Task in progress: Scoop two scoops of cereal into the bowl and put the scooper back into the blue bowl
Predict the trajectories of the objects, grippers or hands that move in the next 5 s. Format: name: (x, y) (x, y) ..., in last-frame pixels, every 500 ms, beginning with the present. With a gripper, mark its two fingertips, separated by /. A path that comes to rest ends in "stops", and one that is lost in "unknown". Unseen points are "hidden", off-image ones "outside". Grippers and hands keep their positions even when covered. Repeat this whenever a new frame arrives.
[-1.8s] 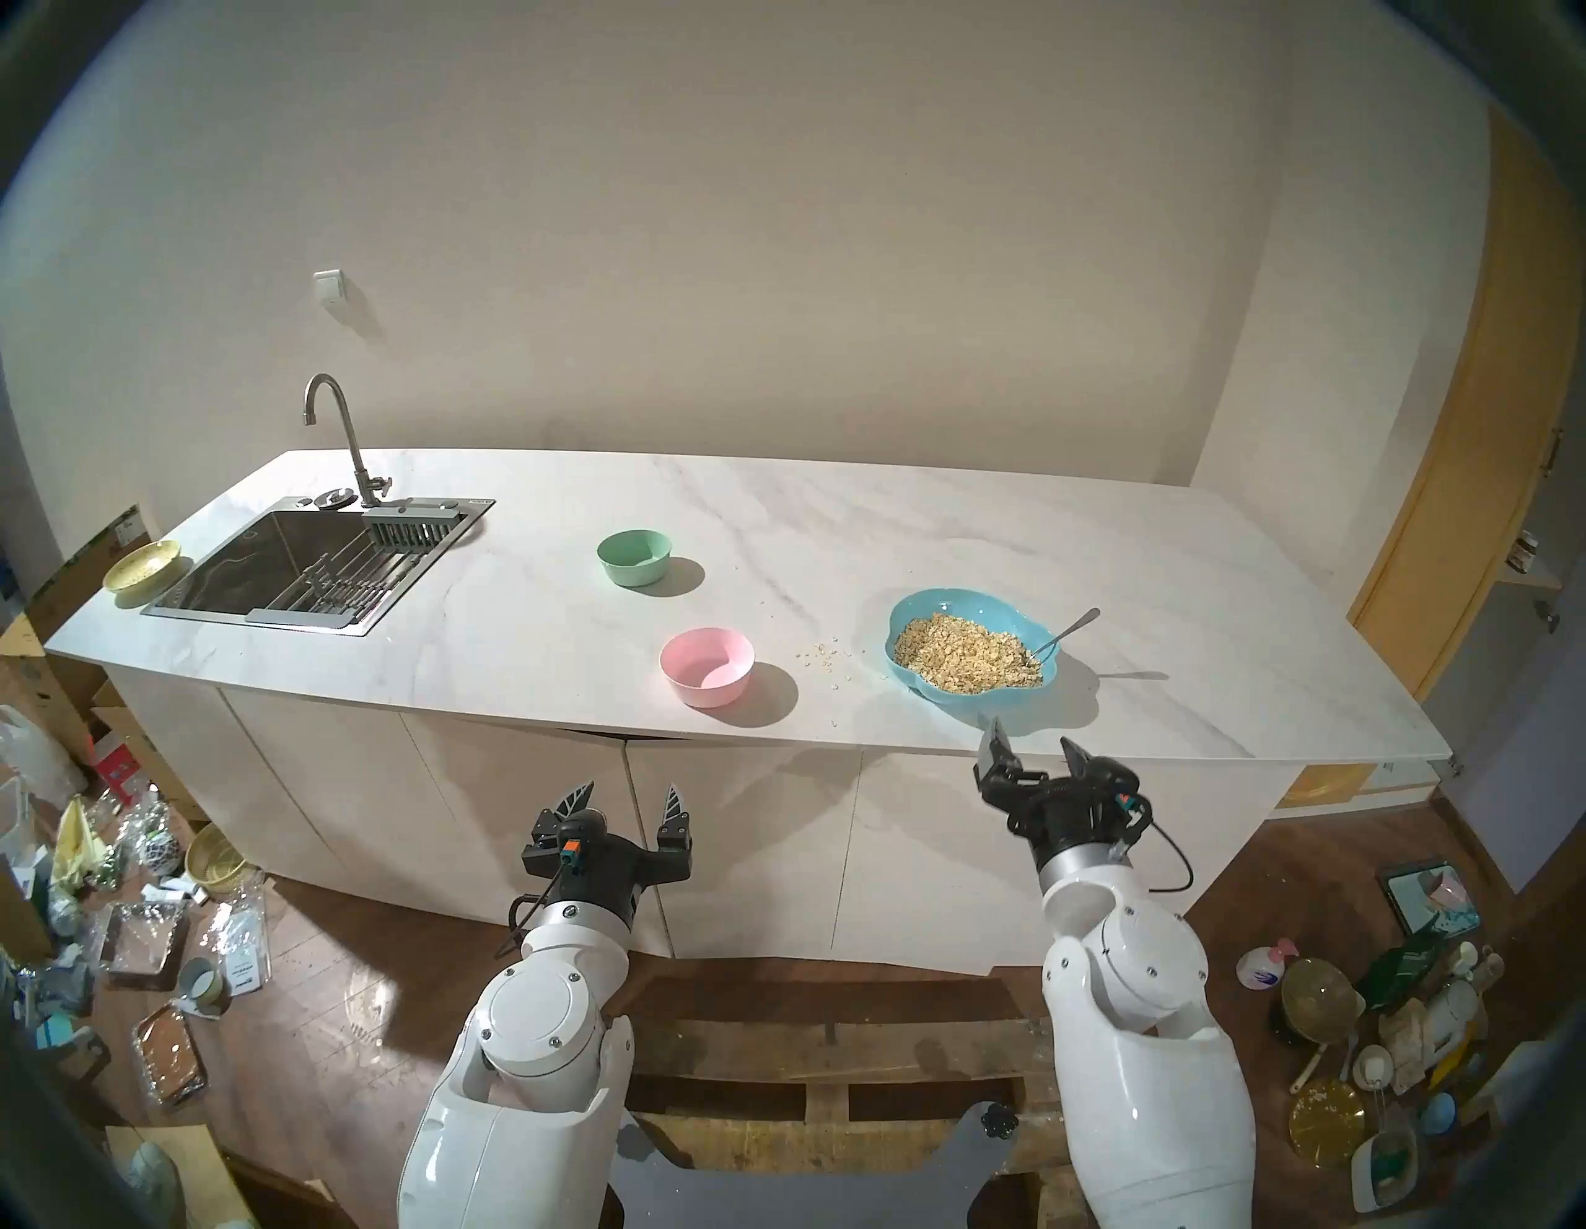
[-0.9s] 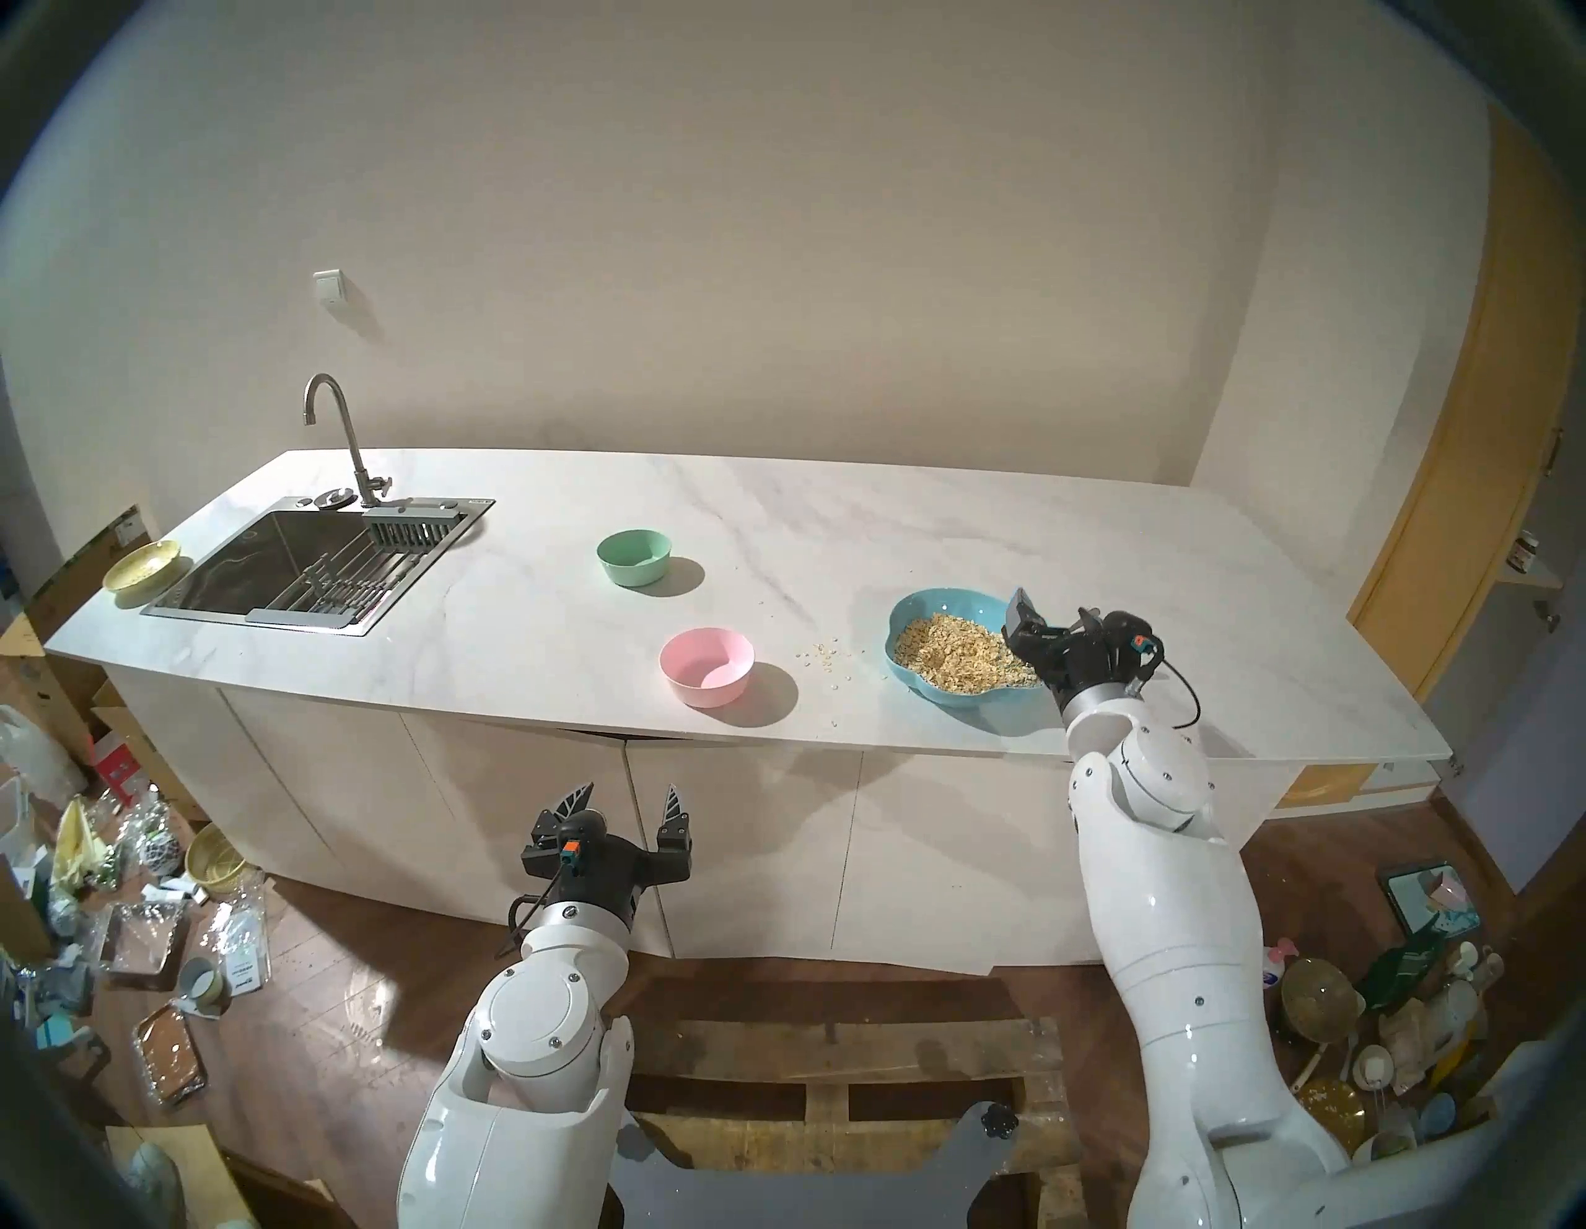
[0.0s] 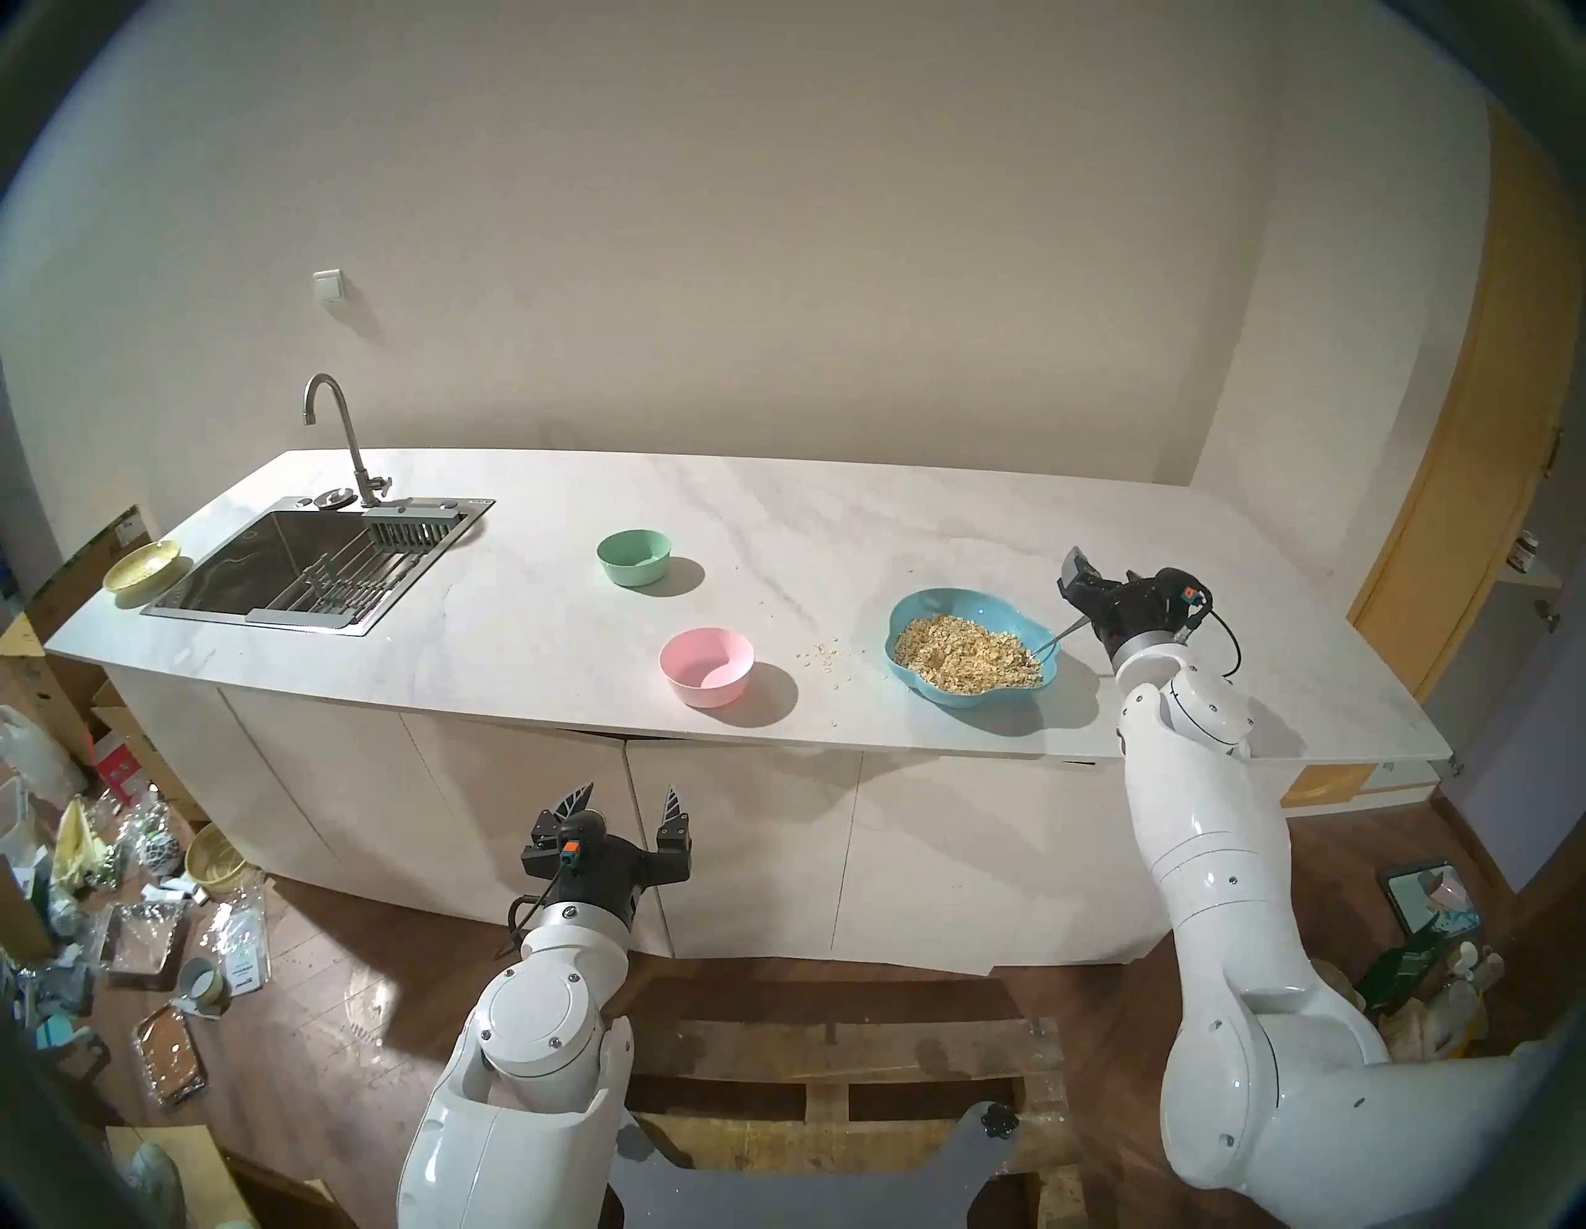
metal spoon: (1058, 637) (1058, 637) (1058, 637) (1058, 637) (1058, 637) (1058, 637) (1058, 637) (1052, 638) (1038, 643) (1023, 647) (1015, 642)
robot's right gripper: (1123, 578)/(1071, 555) (1132, 605)/(1083, 581) (1125, 621)/(1079, 595) (1105, 644)/(1062, 616) (1089, 648)/(1046, 620) (1084, 633)/(1041, 606) (1075, 613)/(1061, 604) (1081, 612)/(1079, 611) (1054, 604)/(1053, 602) (1032, 636)/(1030, 634) (1020, 639)/(1018, 638)

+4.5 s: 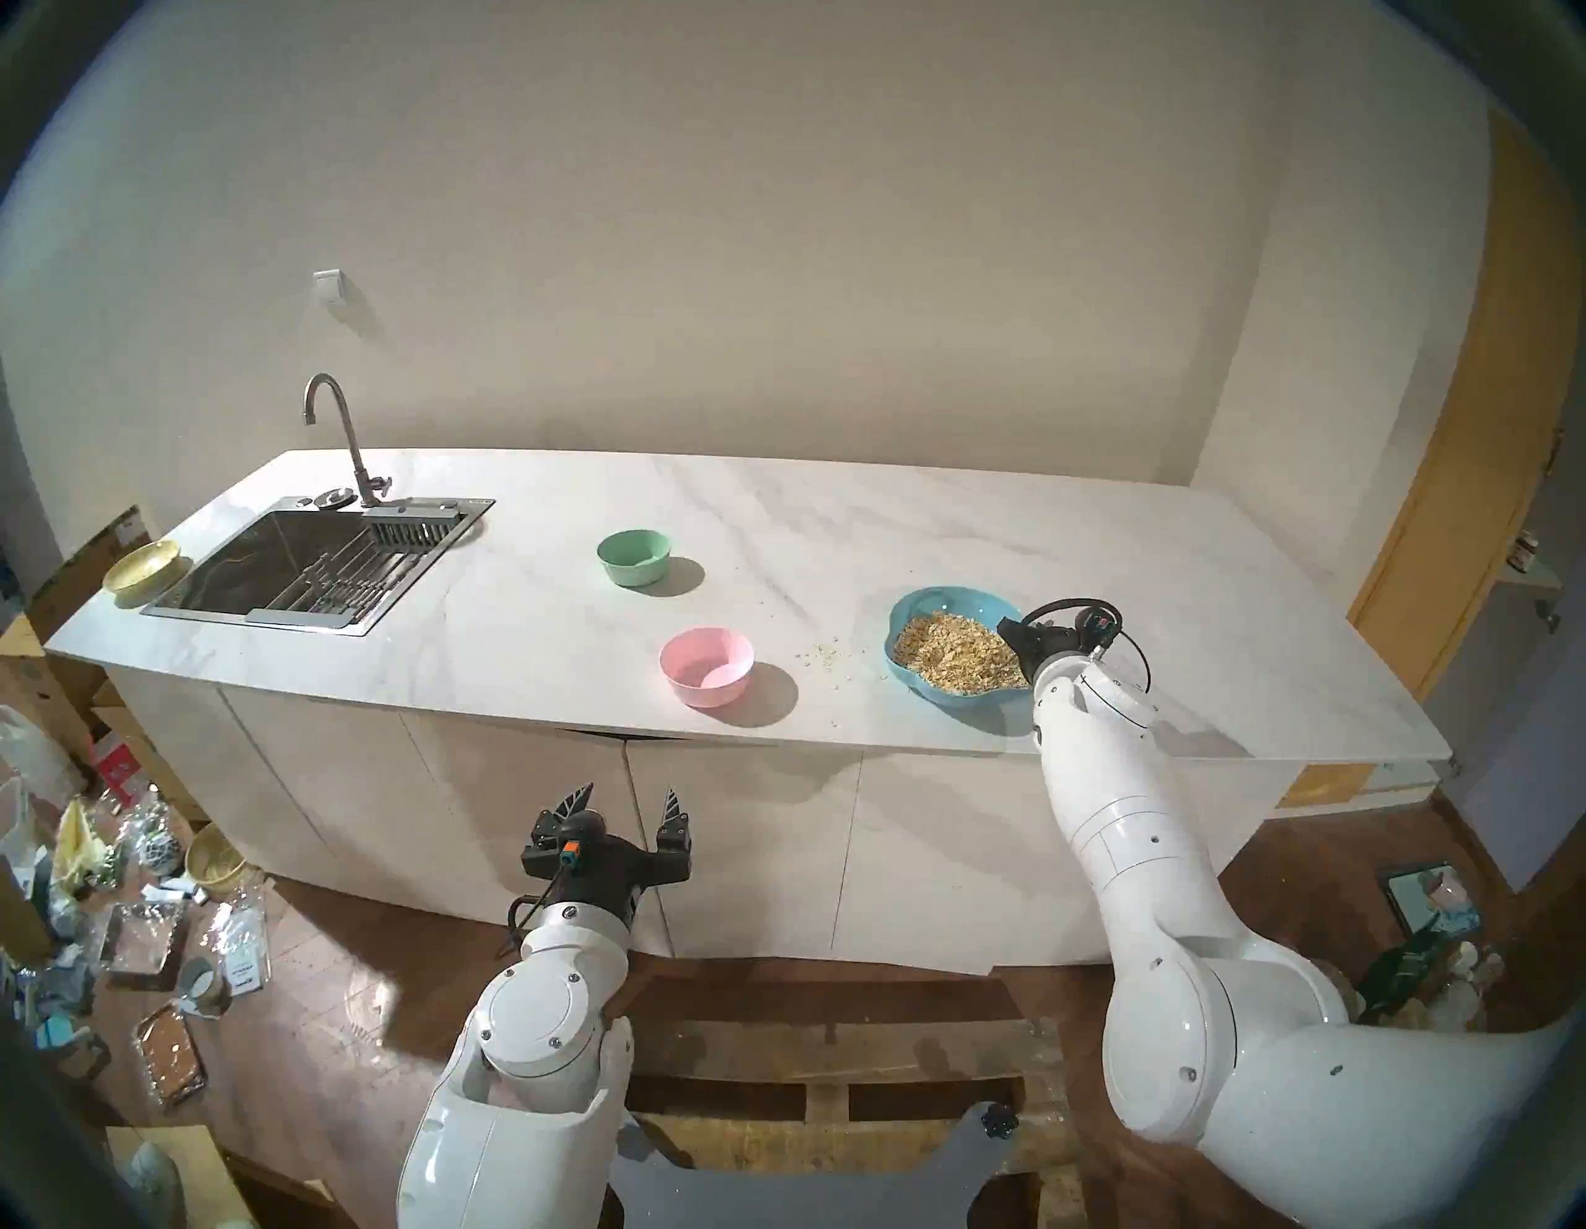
metal spoon: (1023, 647) (1015, 642) (1007, 638) (1001, 634) (1012, 630) (1031, 631) (1018, 632) (996, 617) (1004, 622) (1009, 597) (1009, 605)
robot's right gripper: (1032, 636)/(1030, 634) (1020, 639)/(1018, 638) (1012, 633)/(1010, 631) (1017, 620)/(1015, 618) (1024, 613)/(1022, 611) (1051, 620)/(1050, 618) (1038, 621)/(1037, 619) (1023, 586)/(1022, 584) (1031, 595)/(1030, 594) (1049, 557)/(1048, 555) (1035, 567)/(1034, 565)

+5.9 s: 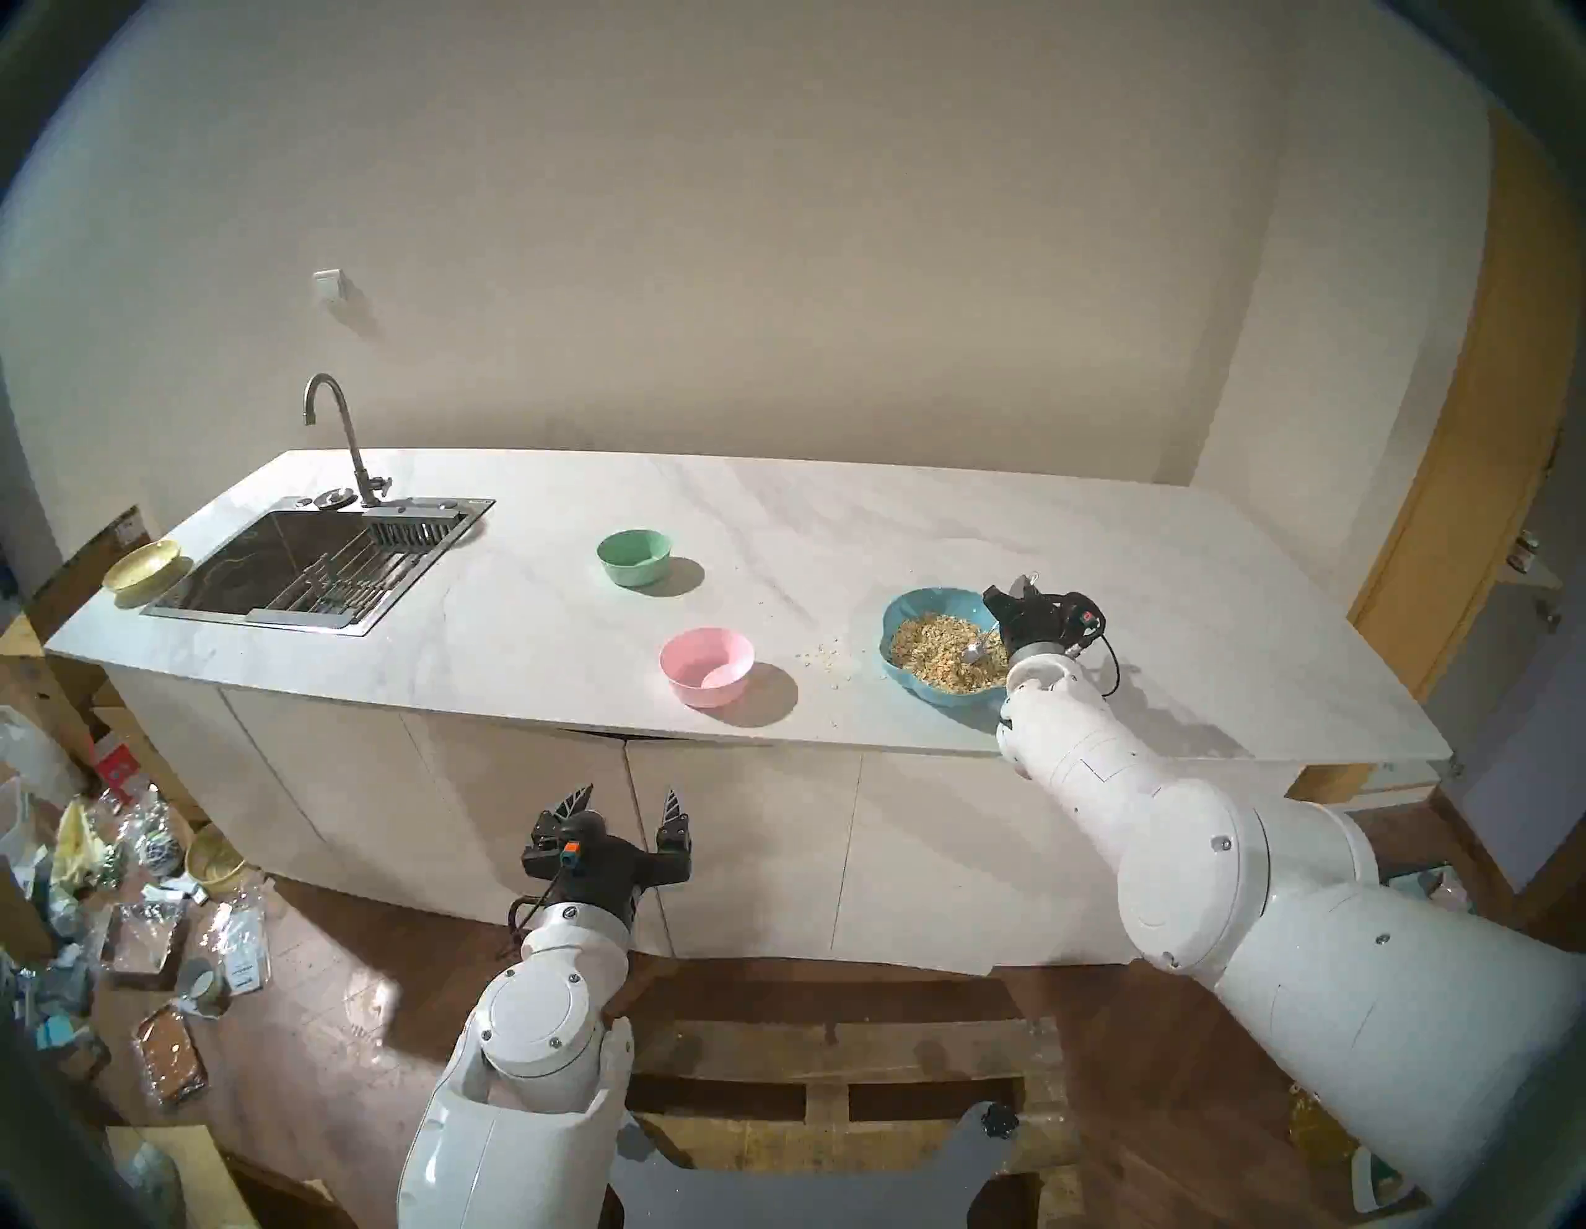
metal spoon: (996, 624) (991, 631) (991, 634) (989, 635) (982, 640) (971, 644) (964, 641) (966, 636) (971, 634) (981, 628) (990, 621)
robot's right gripper: (1019, 585)/(1017, 584) (1009, 596)/(1007, 595) (1014, 599)/(1013, 598) (1015, 599)/(1014, 597) (1011, 594)/(1010, 593) (998, 610)/(996, 609) (985, 622)/(984, 621) (999, 622)/(998, 620) (1014, 617)/(1013, 615) (992, 592)/(991, 590) (1042, 566)/(1041, 563)

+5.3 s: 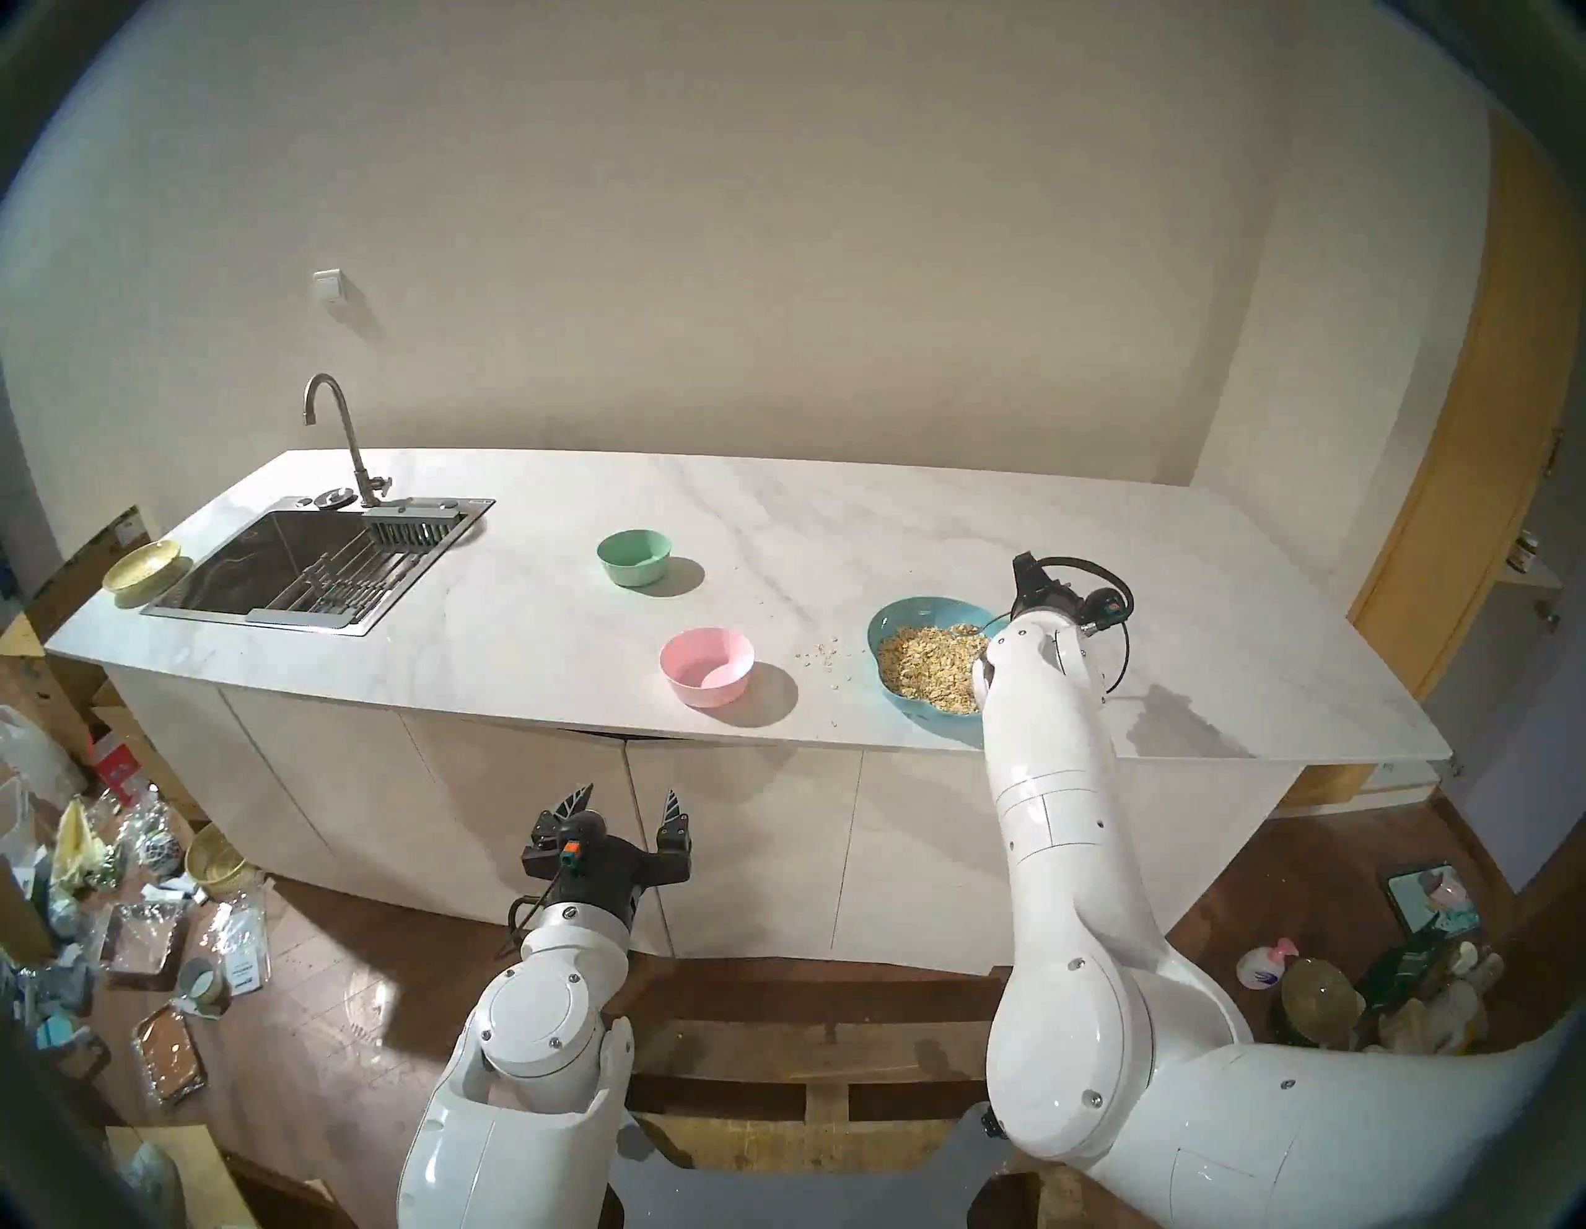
metal spoon: (996, 617) (1004, 617) (968, 611) (903, 607) (832, 603) (780, 598) (735, 613) (720, 609) (720, 611) (737, 622) (771, 608)
robot's right gripper: (1048, 595)/(1047, 593) (1054, 602)/(1053, 600) (1020, 591)/(1019, 589) (946, 576)/(946, 574) (875, 574)/(874, 572) (827, 568)/(826, 566) (774, 580)/(773, 578) (745, 559)/(743, 557) (734, 553)/(732, 552) (739, 567)/(737, 566) (812, 540)/(810, 538)

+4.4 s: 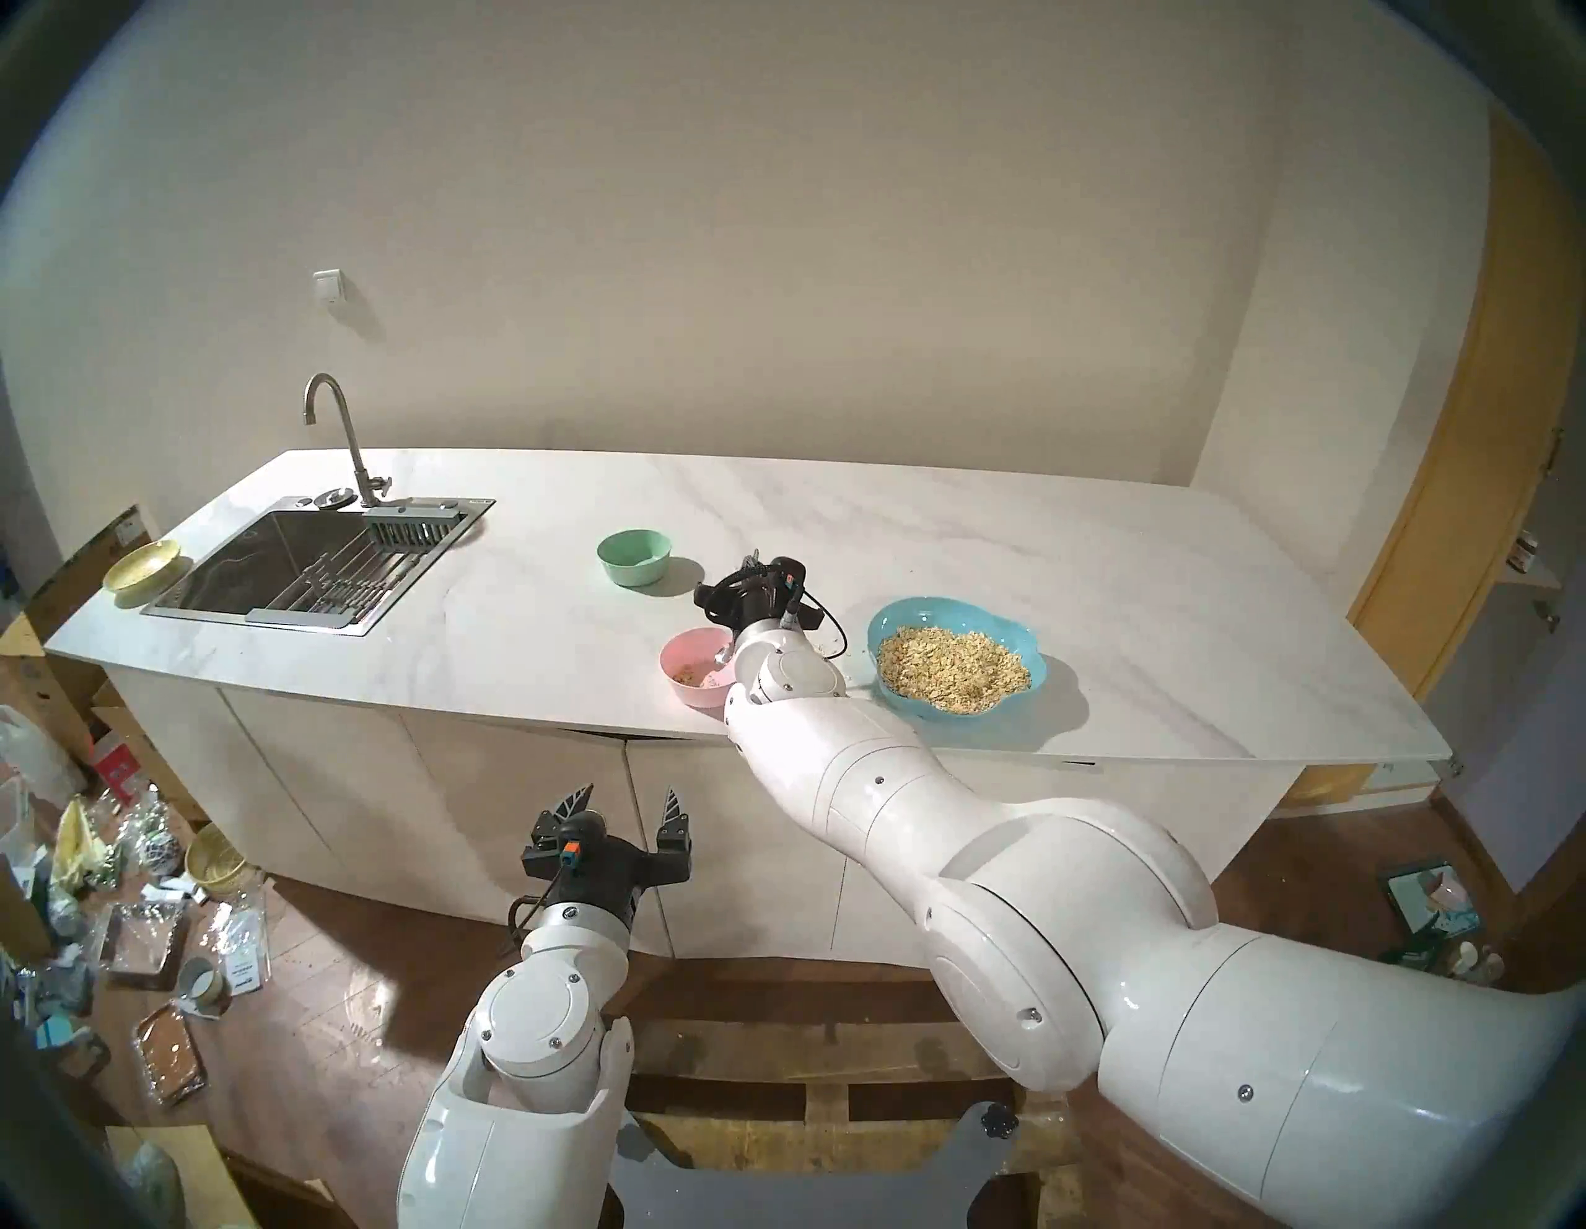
metal spoon: (734, 627) (748, 605) (860, 620) (971, 635) (1054, 644) (1023, 629) (991, 614) (987, 624) (981, 631) (973, 635) (966, 639)
robot's right gripper: (743, 568)/(741, 567) (772, 549)/(770, 548) (978, 499)/(977, 498) (1108, 499)/(1106, 497) (1088, 616)/(1086, 615) (1043, 576)/(1042, 575) (1018, 569)/(1016, 568) (1011, 583)/(1009, 582) (1011, 581)/(1009, 579) (1000, 592)/(998, 591) (979, 602)/(977, 600)

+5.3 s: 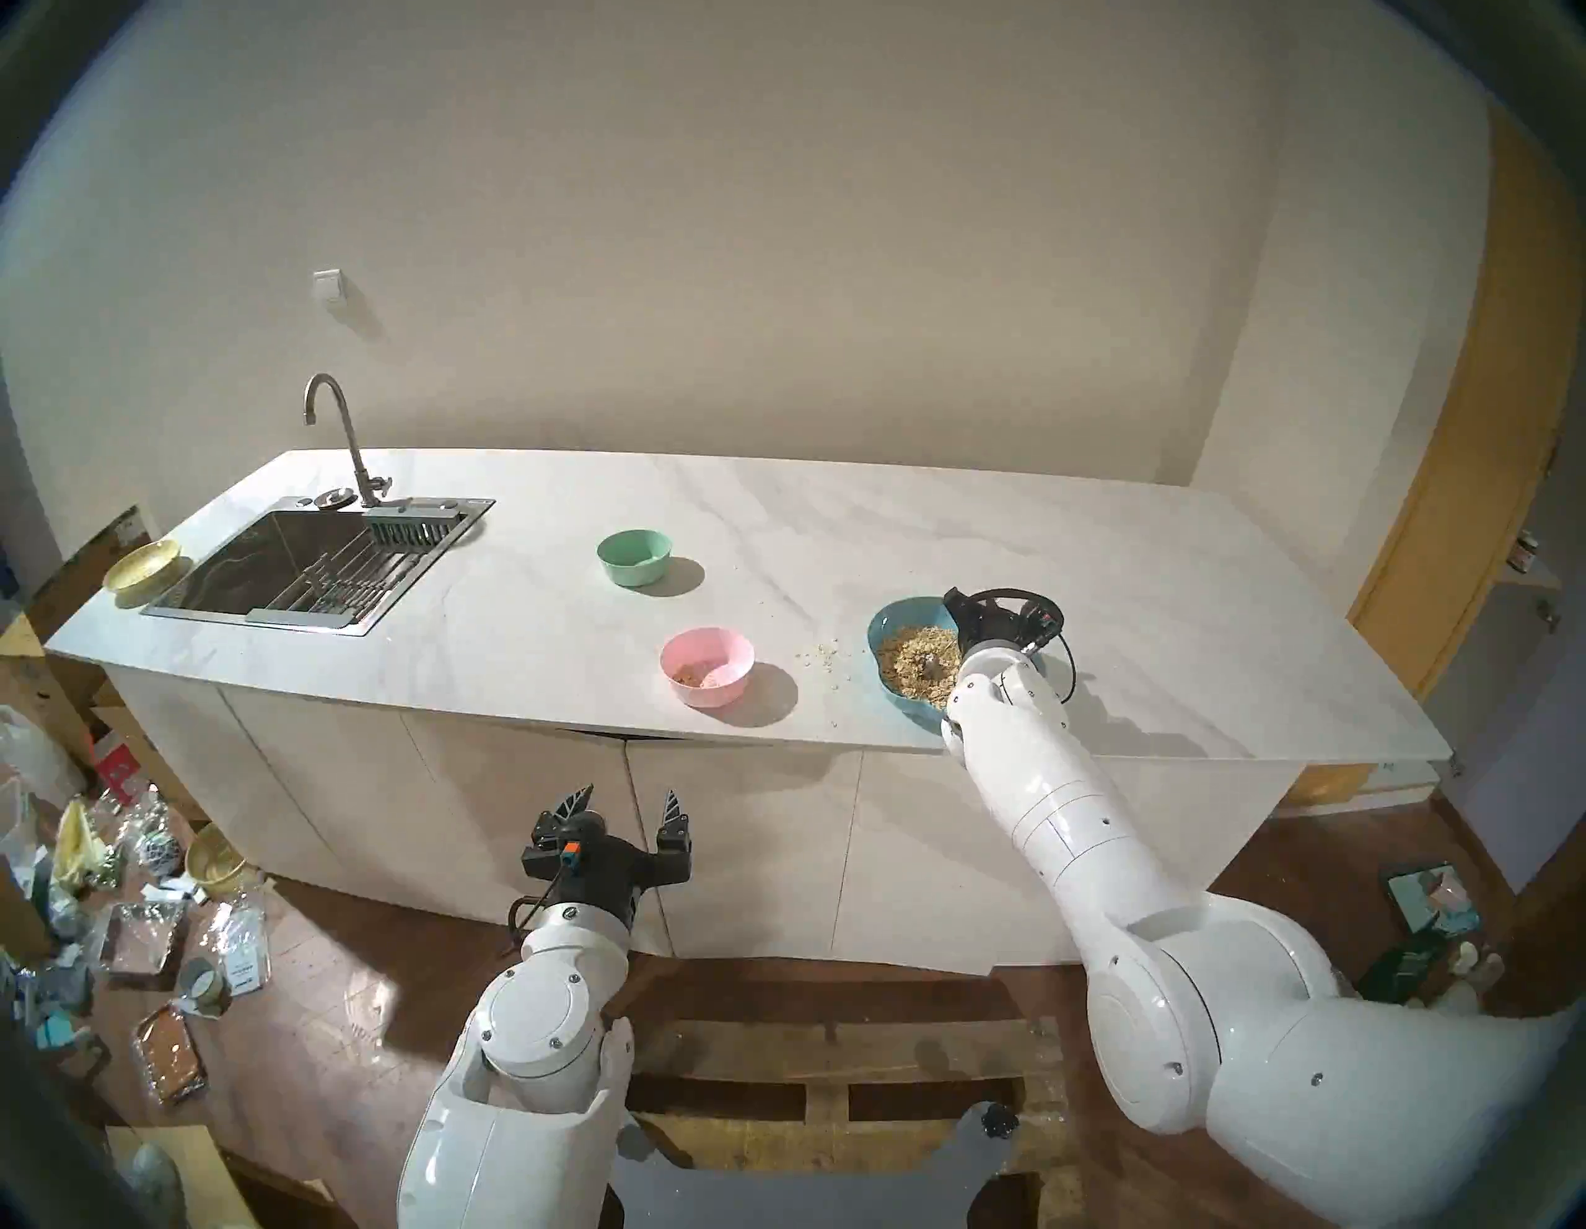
metal spoon: (961, 642) (972, 644) (972, 642) (971, 640) (971, 639) (971, 637) (971, 606) (980, 609) (992, 620) stops
robot's right gripper: (984, 606)/(982, 604) (1001, 613)/(1000, 612) (1001, 614)/(999, 612) (983, 615)/(982, 613) (985, 615)/(984, 613) (1009, 616)/(1008, 614) (1013, 573)/(1012, 571) (1011, 588)/(1010, 587) stops

